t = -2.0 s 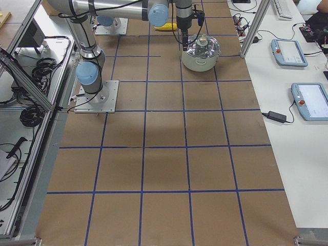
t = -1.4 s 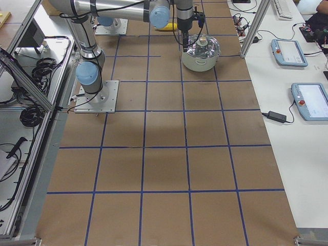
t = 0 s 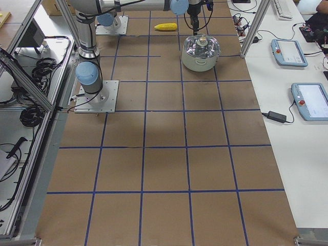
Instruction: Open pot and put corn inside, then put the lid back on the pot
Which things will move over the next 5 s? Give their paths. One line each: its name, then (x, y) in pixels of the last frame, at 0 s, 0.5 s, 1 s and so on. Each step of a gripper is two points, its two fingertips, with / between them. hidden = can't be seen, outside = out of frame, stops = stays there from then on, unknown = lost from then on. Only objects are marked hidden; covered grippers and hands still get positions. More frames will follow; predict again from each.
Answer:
glass pot lid: (201, 46) (201, 46) (201, 46) (201, 46) (201, 44) (200, 42) (199, 39) (192, 39) (181, 44) (181, 53) (183, 56)
robot's left gripper: outside outside outside outside outside outside outside outside outside (173, 8)/(173, 14) (171, 22)/(171, 28)
robot's right gripper: (193, 25)/(195, 35) (200, 29)/(203, 38) (204, 33)/(207, 42) (203, 36)/(206, 44) (201, 37)/(204, 43) (200, 37)/(202, 42) (200, 30)/(202, 35) (193, 28)/(195, 34) (183, 35)/(184, 41) (181, 45)/(182, 51) (182, 48)/(184, 54)

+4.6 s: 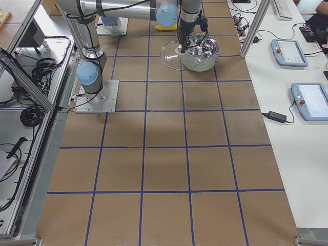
glass pot lid: (181, 55) (183, 57) (185, 58) (185, 58) (185, 59) (185, 60) (185, 62) (186, 63) (185, 62) (186, 58) (190, 50)
yellow corn cob: (166, 27) (166, 27) (170, 25) (182, 20) (193, 15) (201, 17) (203, 30) (204, 43) (201, 52) (199, 54) (199, 54)
robot's left gripper: (172, 12)/(172, 18) (171, 23)/(171, 29) (170, 26)/(170, 29) (176, 21)/(177, 24) (192, 12)/(192, 14) (207, 18)/(208, 20) (211, 32)/(211, 34) (209, 39)/(209, 42) (208, 32)/(208, 39) (203, 12)/(204, 19) outside
robot's right gripper: (181, 46)/(183, 52) (182, 49)/(184, 55) (185, 50)/(186, 56) (184, 49)/(185, 55) (185, 50)/(185, 55) (185, 51)/(186, 56) (185, 53)/(186, 58) (186, 54)/(187, 59) (185, 53)/(186, 59) (186, 48)/(187, 53) (189, 36)/(190, 41)

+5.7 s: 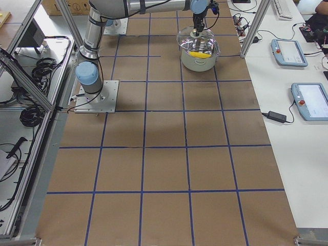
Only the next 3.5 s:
glass pot lid: (195, 39) (198, 41) (200, 44) stops
robot's right gripper: (195, 31)/(197, 36) (198, 33)/(200, 38) (200, 37)/(202, 42) (200, 38)/(202, 43) (202, 38)/(204, 43) (203, 37)/(205, 42) (203, 34)/(206, 42) (203, 27)/(206, 35)

